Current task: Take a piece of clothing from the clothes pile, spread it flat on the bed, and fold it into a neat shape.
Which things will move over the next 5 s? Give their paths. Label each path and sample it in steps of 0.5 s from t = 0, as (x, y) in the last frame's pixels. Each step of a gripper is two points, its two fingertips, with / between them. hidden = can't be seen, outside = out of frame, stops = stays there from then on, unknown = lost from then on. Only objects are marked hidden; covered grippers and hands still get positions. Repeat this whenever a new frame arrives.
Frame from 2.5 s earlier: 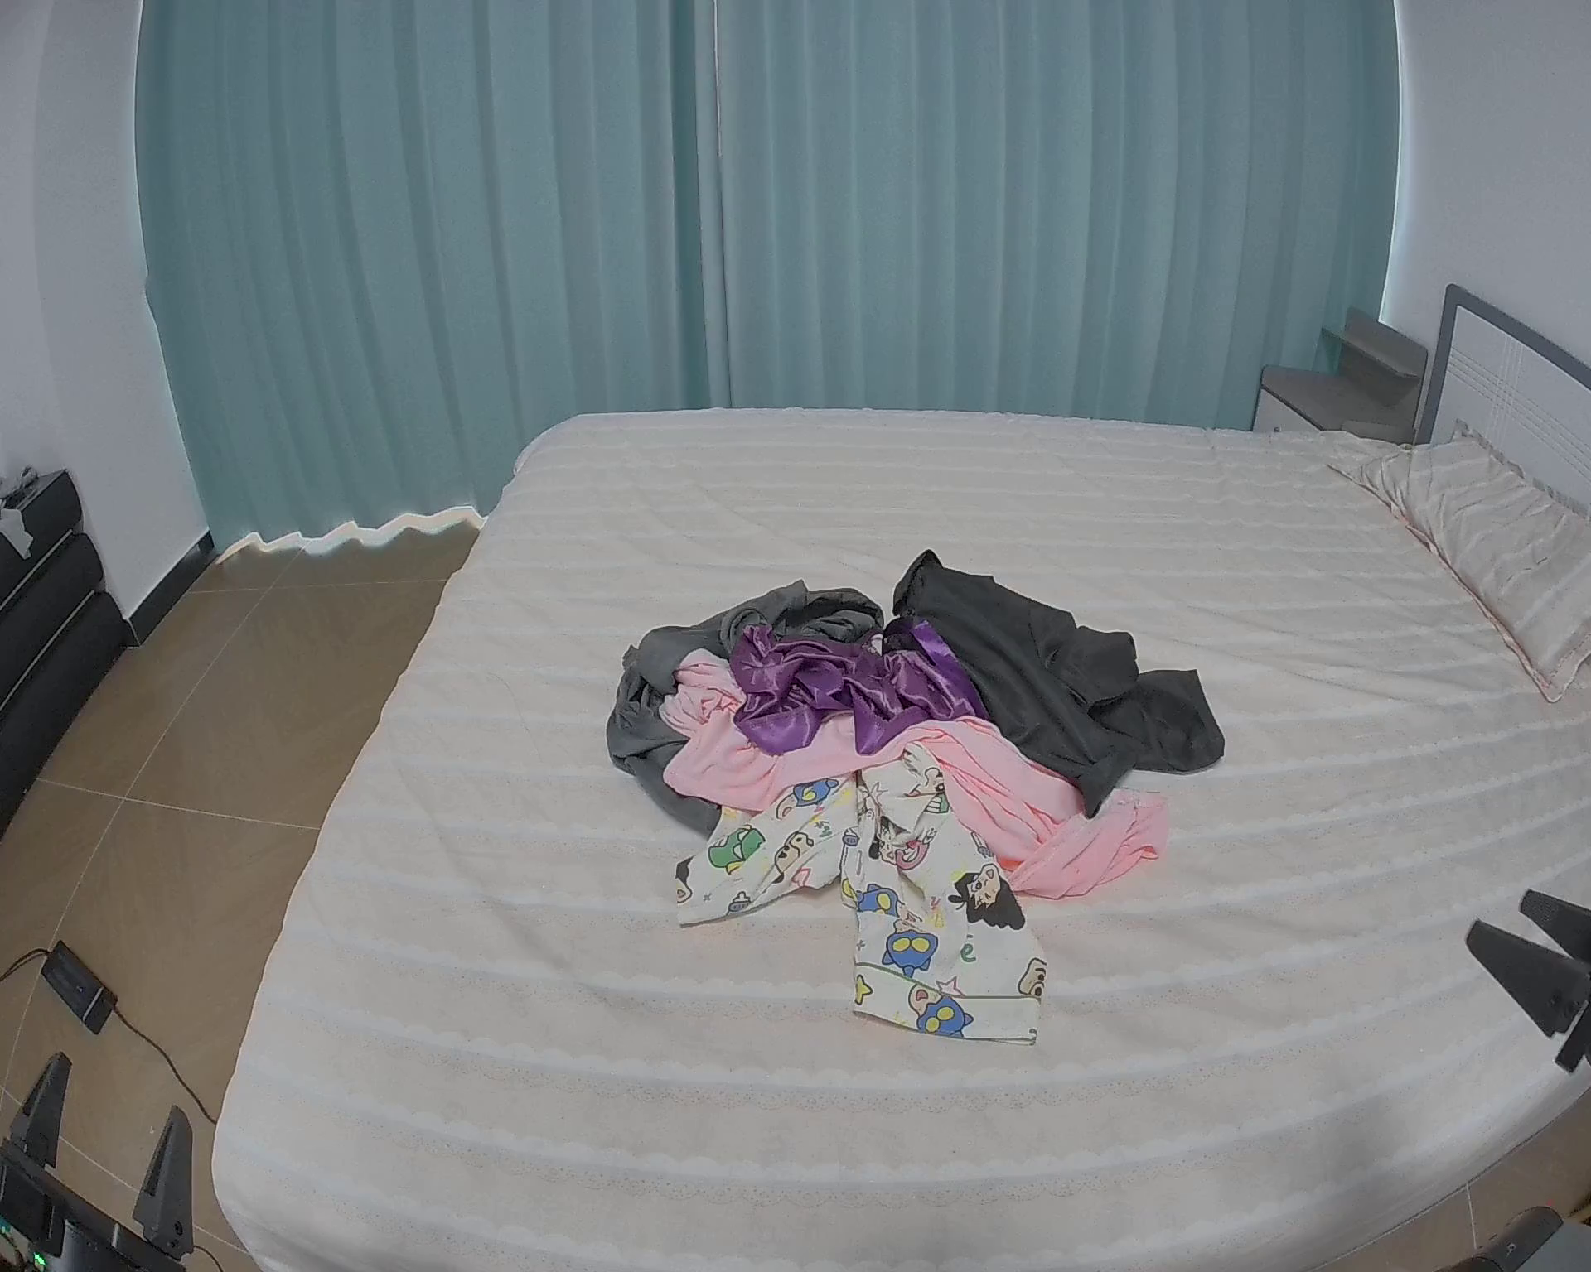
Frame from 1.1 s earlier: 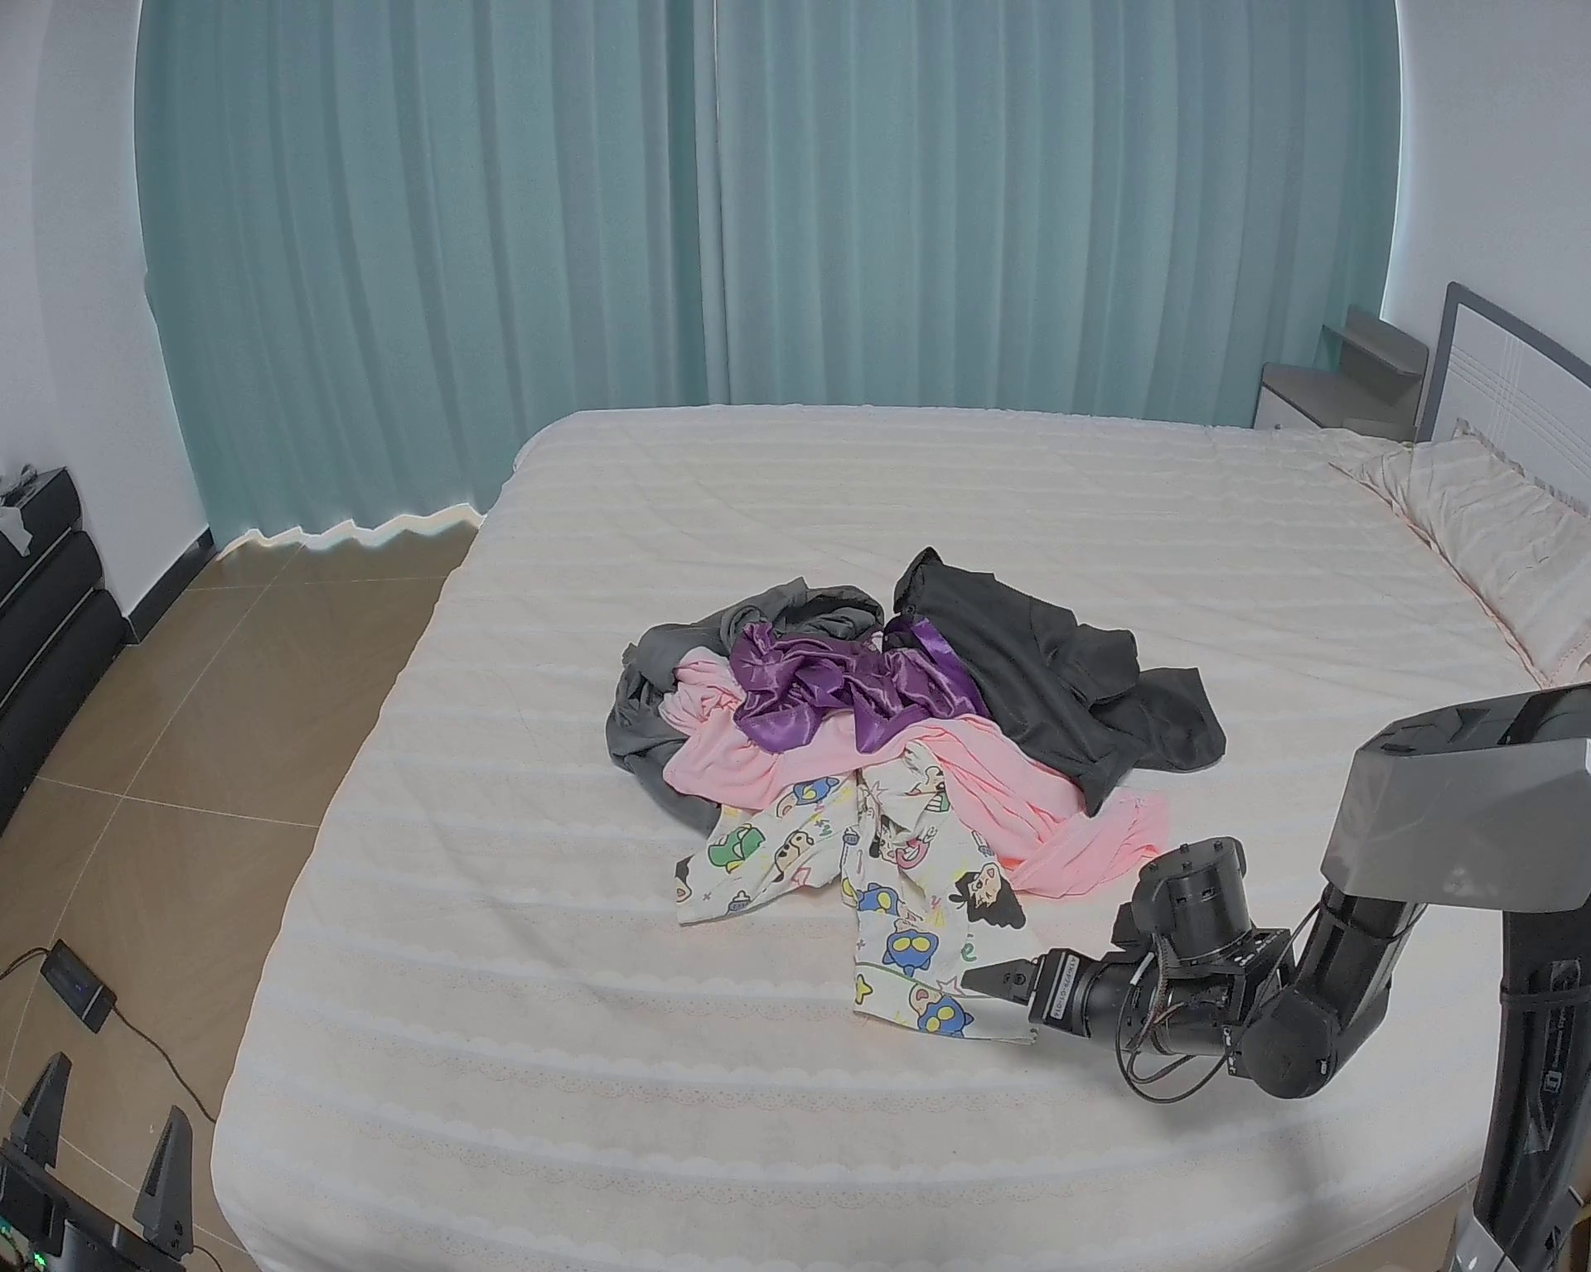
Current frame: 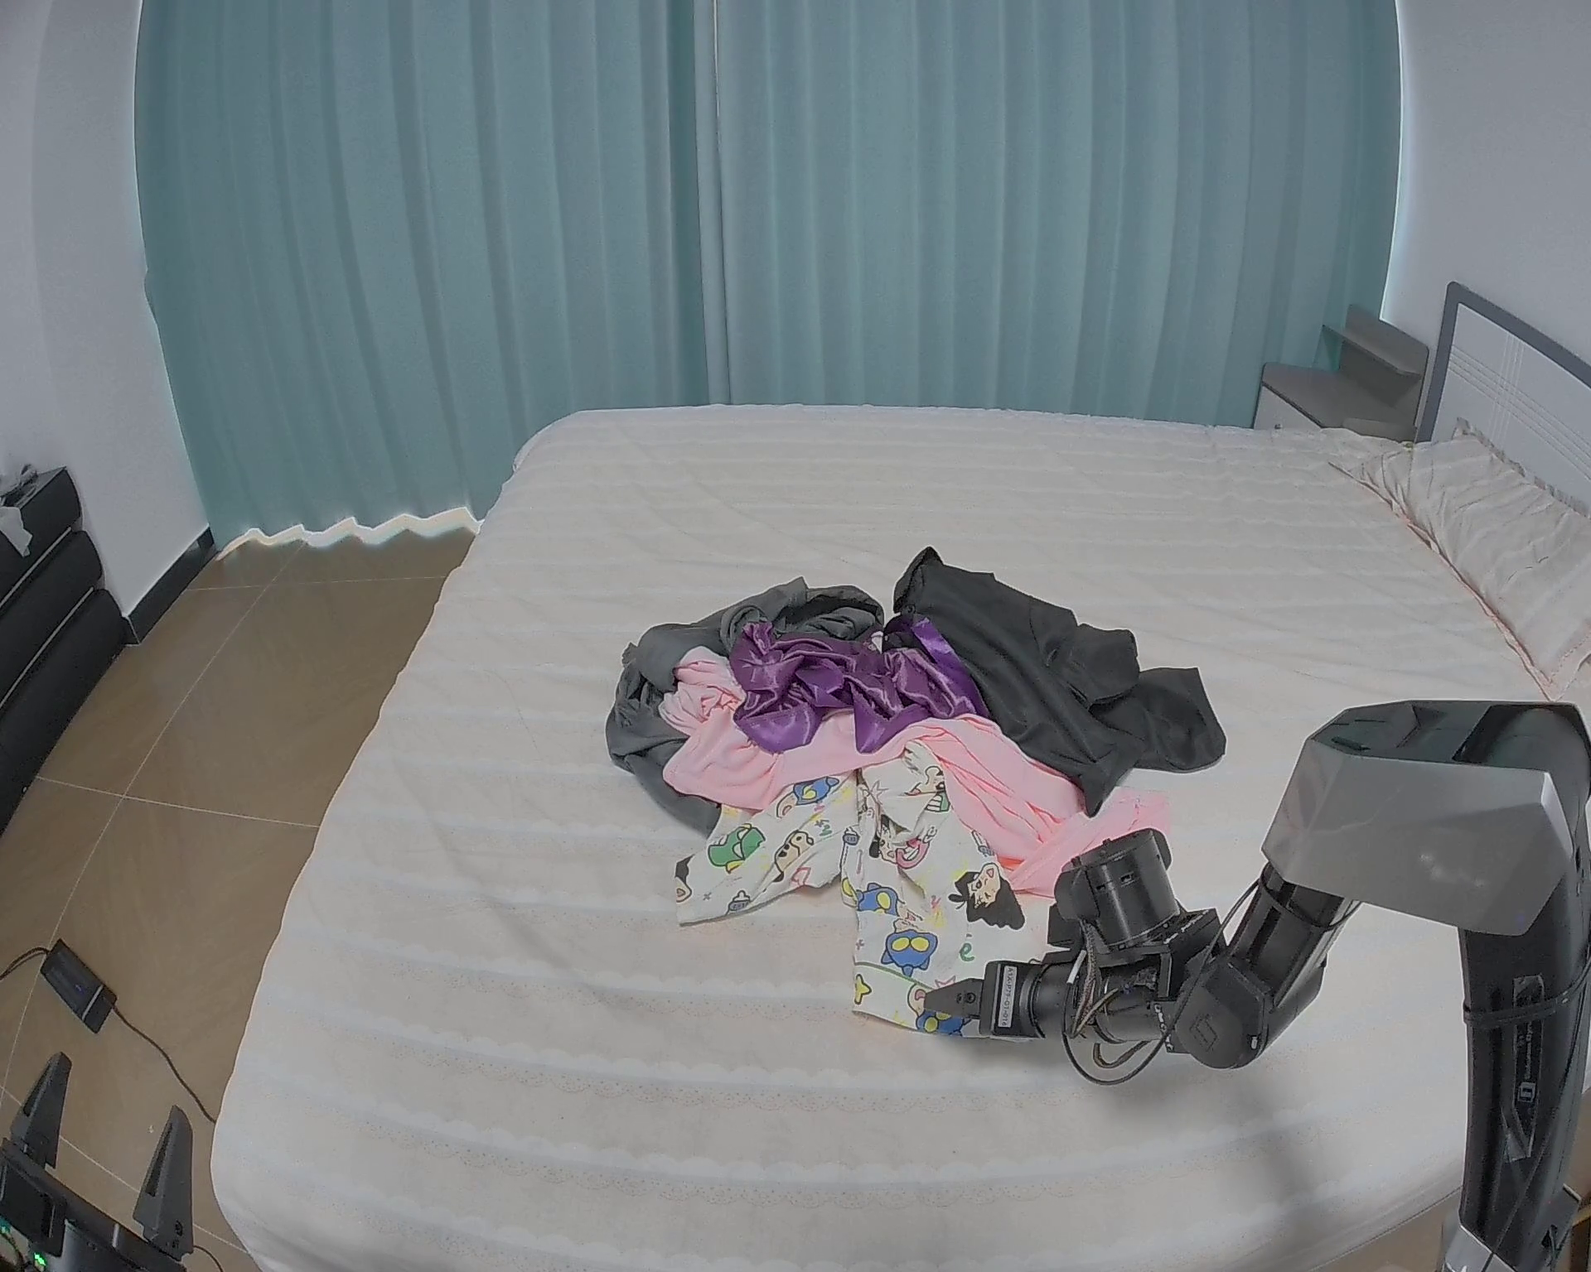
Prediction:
white cartoon-print shirt: (890, 872) (895, 874) (914, 892) (924, 906) (919, 902) (915, 899) (919, 893) (918, 871) (964, 851) (1008, 831) (1028, 814)
robot's left gripper: (67, 1058)/(177, 1110) (67, 1057)/(176, 1110) (67, 1057)/(176, 1110) (67, 1057)/(176, 1110) (67, 1057)/(176, 1110) (67, 1057)/(176, 1110) (67, 1057)/(176, 1110) (68, 1055)/(178, 1111) (66, 901)/(165, 985) (393, 889)/(512, 985) (693, 945)/(848, 994)
robot's right gripper: (932, 998)/(1018, 1007) (1002, 1010)/(1007, 1010) (1148, 1091)/(1153, 1090) (1081, 1112)/(1172, 1085) (1010, 1100)/(1109, 1085) (1056, 1076)/(1063, 1076) (1103, 1051)/(1110, 1050) (1169, 914)/(1175, 913) (1228, 716)/(1232, 717) (1240, 603)/(1243, 605) (1222, 587)/(1225, 589)

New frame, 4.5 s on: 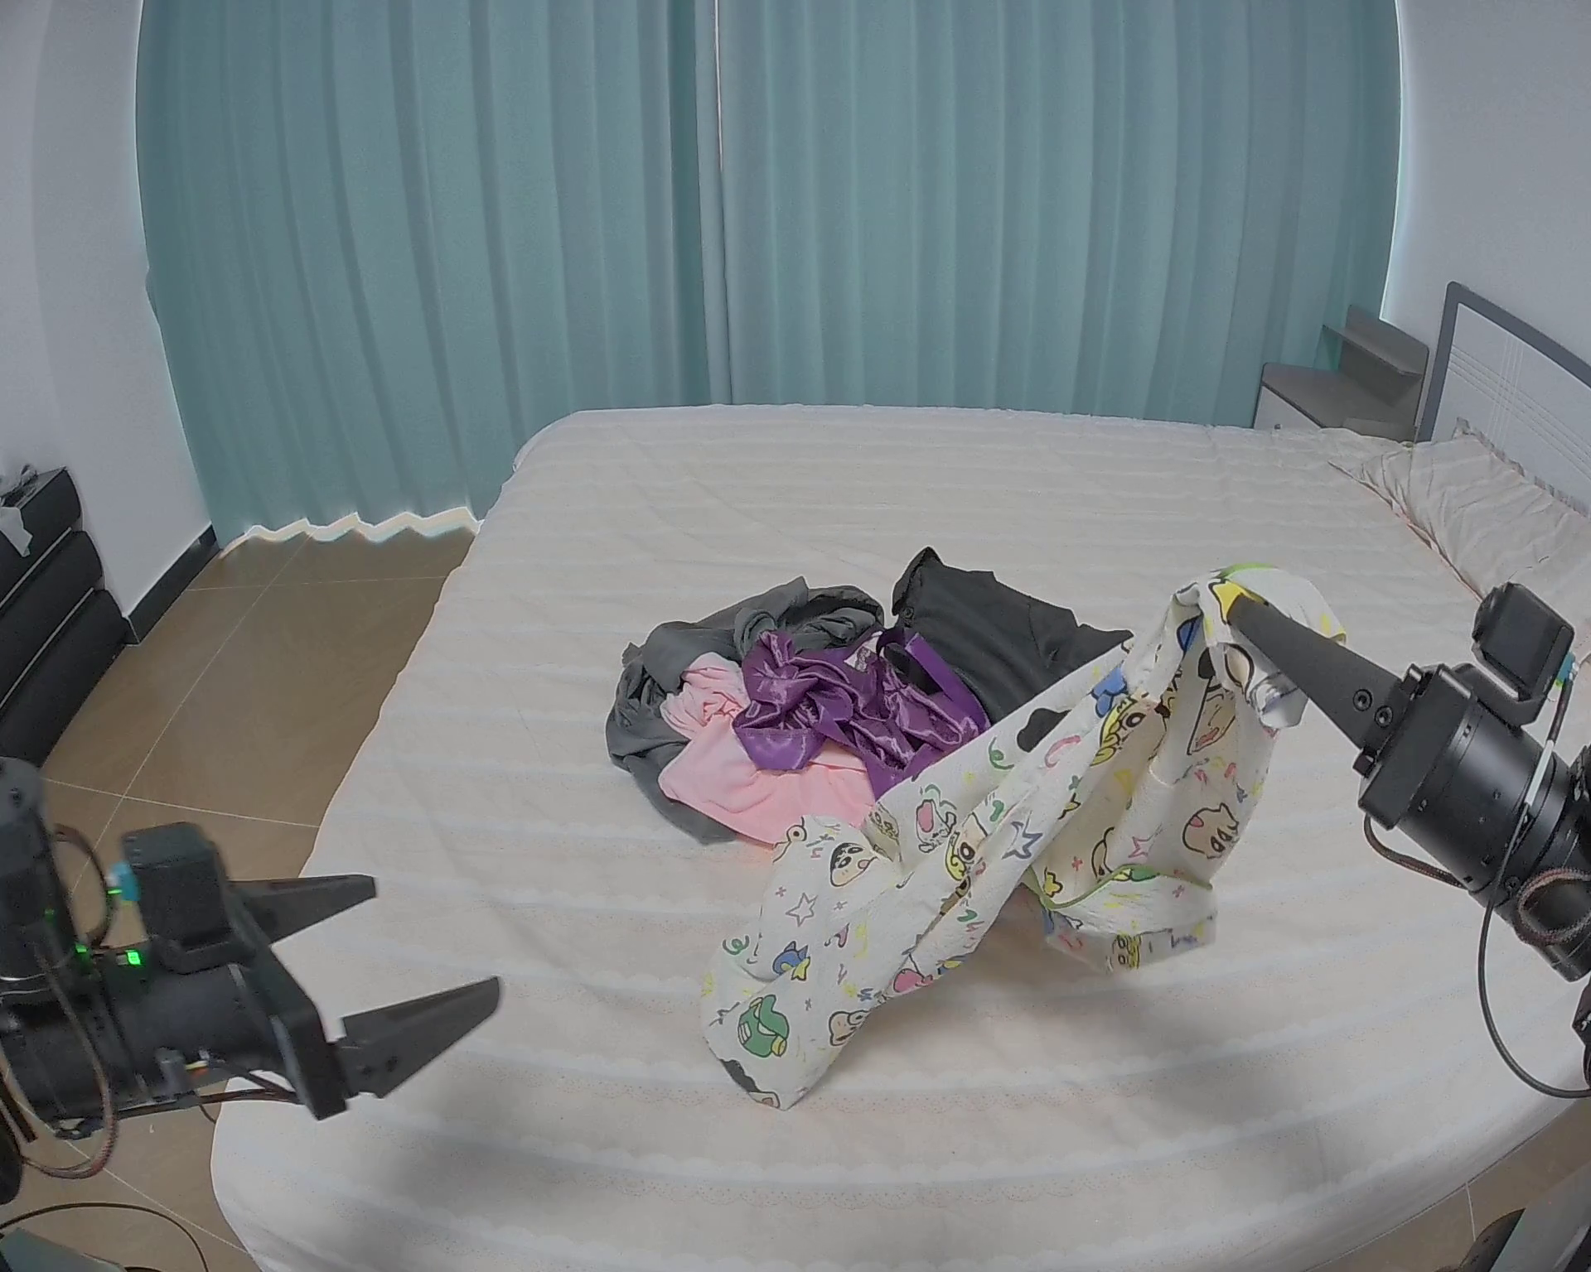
white cartoon-print shirt: (1007, 832) (1027, 815) (1042, 793) (1042, 786) (1043, 785) (1051, 790) (1029, 838) (925, 762) (876, 752) (894, 890) (909, 929)
robot's left gripper: (370, 886)/(488, 983) (687, 934)/(841, 985) (746, 1000)/(891, 1031) (765, 1035)/(905, 1064) (737, 1010)/(867, 1026) (742, 1008)/(746, 1008) (649, 897)/(654, 897) (492, 697)/(496, 695) (400, 497)/(405, 494) (500, 715)/(504, 712) (547, 694)/(551, 691)
robot's right gripper: (1240, 608)/(1243, 609) (1223, 588)/(1227, 590) (1220, 532)/(1223, 535) (1220, 517)/(1223, 521) (1214, 512)/(1218, 516) (1236, 519)/(1239, 524) (1262, 588)/(1266, 592) (1291, 534)/(1295, 540) (1356, 474)/(1357, 481) (1282, 727)/(1282, 733) (1266, 748)/(1266, 753)

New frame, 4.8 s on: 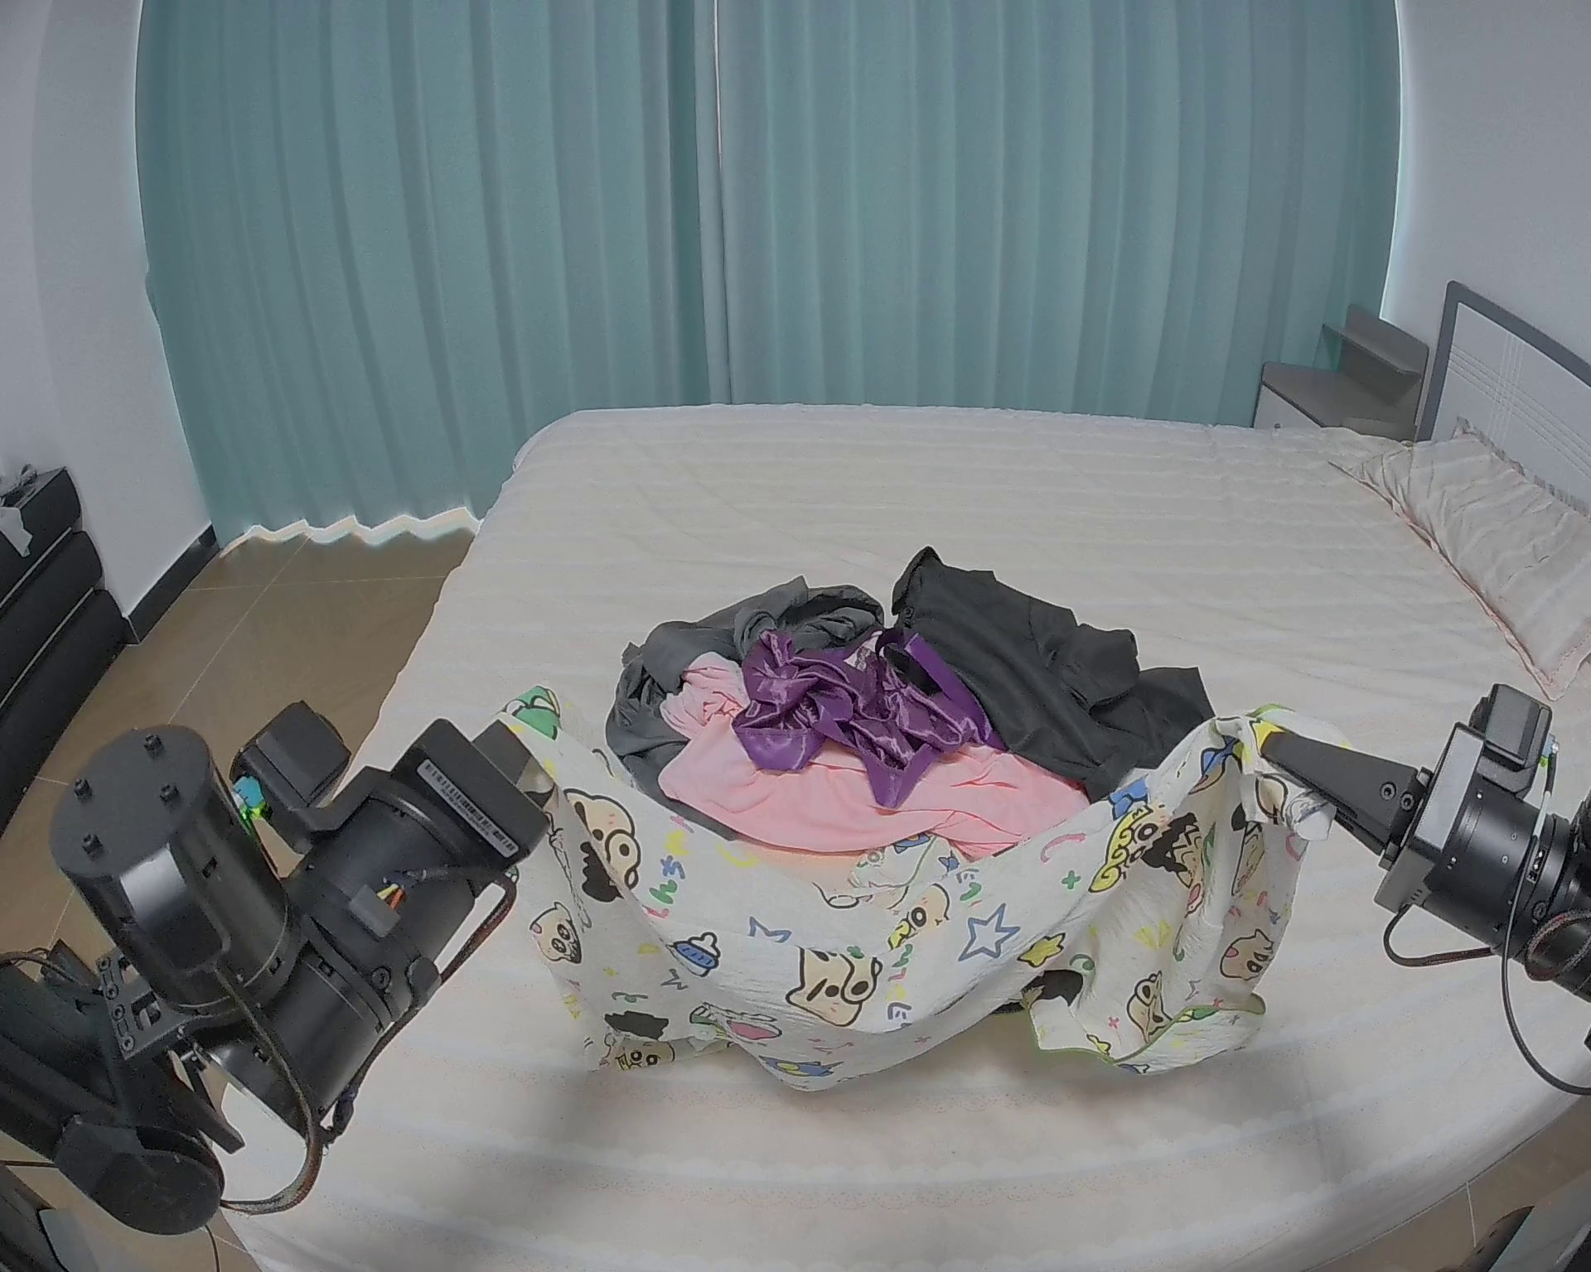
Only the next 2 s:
white cartoon-print shirt: (905, 922) (915, 939) (920, 969) (922, 942) (924, 915)
pink garment: (890, 792) (890, 792) (890, 792) (892, 768) (894, 743)
purple satin garment: (855, 706) (855, 706) (855, 706) (855, 683) (855, 660)
robot's left gripper: (538, 706)/(542, 702) (597, 732)/(600, 728) (656, 817)/(660, 814) (665, 823)/(670, 821) (652, 803)/(657, 801)
robot's right gripper: (1271, 744)/(1271, 750) (1234, 787)/(1235, 793) (1208, 829)/(1210, 834) (1230, 810)/(1230, 815) (1233, 809)/(1233, 814)

